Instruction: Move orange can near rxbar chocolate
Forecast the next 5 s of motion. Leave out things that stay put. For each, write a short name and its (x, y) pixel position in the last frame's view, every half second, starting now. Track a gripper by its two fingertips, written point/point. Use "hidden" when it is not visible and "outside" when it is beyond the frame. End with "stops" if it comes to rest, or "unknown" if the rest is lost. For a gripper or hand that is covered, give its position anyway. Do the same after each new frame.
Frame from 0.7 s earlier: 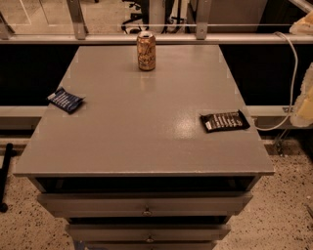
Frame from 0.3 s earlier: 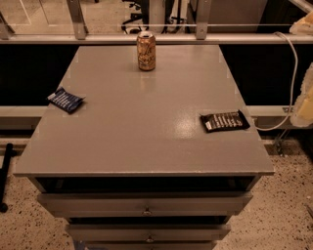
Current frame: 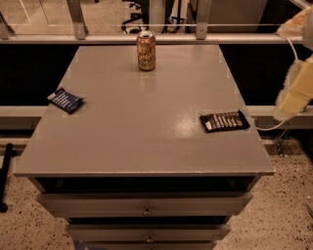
robot gripper: (280, 117)/(277, 32) (225, 95)/(239, 31) (196, 86)/(219, 34) (179, 84)/(208, 39) (160, 80)/(192, 44) (144, 75)/(177, 44) (136, 69)/(167, 42) (133, 63)/(160, 39) (131, 58)/(153, 37) (134, 53)/(145, 41) (143, 50)/(147, 43)

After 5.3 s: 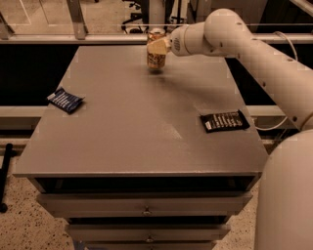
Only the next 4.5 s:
orange can: (156, 48) (172, 49) (191, 58) (206, 70) (216, 78) (223, 83) (229, 88) (233, 93) stops
robot gripper: (148, 48)/(152, 42) (164, 49)/(167, 42) (182, 59)/(186, 50) (198, 71)/(201, 62) (207, 79)/(210, 69) (214, 85)/(216, 74) (221, 90)/(223, 80) (227, 103)/(238, 85) (235, 121)/(269, 85) (257, 124)/(285, 88)

